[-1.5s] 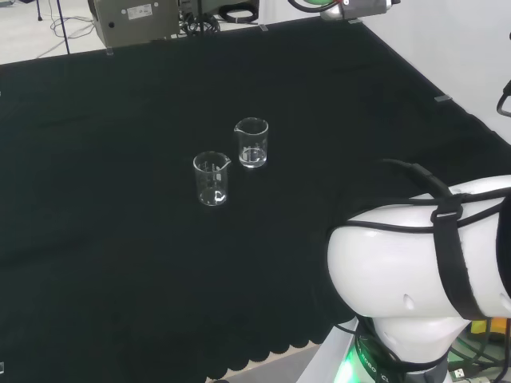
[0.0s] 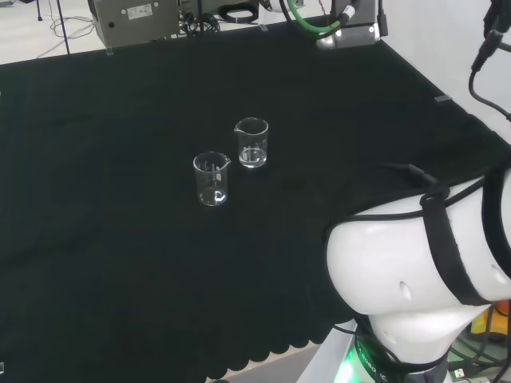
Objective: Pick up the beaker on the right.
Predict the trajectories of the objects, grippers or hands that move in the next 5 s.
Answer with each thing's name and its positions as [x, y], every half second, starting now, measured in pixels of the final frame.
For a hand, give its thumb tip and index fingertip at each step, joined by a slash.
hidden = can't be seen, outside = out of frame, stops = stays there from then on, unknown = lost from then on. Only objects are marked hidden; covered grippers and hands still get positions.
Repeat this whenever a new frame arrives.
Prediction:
white and black robot hand: outside outside [279, 87]/[283, 49] [276, 93]/[278, 56] [270, 103]/[270, 69] [270, 125]/[267, 92] [266, 137]/[259, 103] [259, 144]/[252, 106] [249, 145]/[244, 109] [245, 147]/[240, 113] [241, 147]/[238, 117]

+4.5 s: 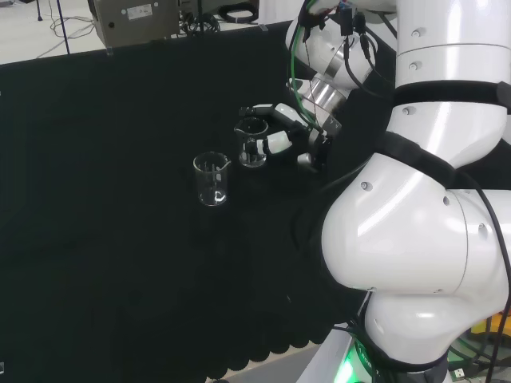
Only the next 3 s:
clear glass beaker with liquid: [252, 143] [251, 143] [250, 143] [249, 144] [250, 145] [254, 139] [261, 124]
white and black robot hand: [245, 147]/[240, 113] [241, 147]/[238, 117] [238, 148]/[235, 122] [234, 149]/[233, 126] [233, 150]/[235, 131] [235, 146]/[239, 127] [240, 135]/[243, 116]

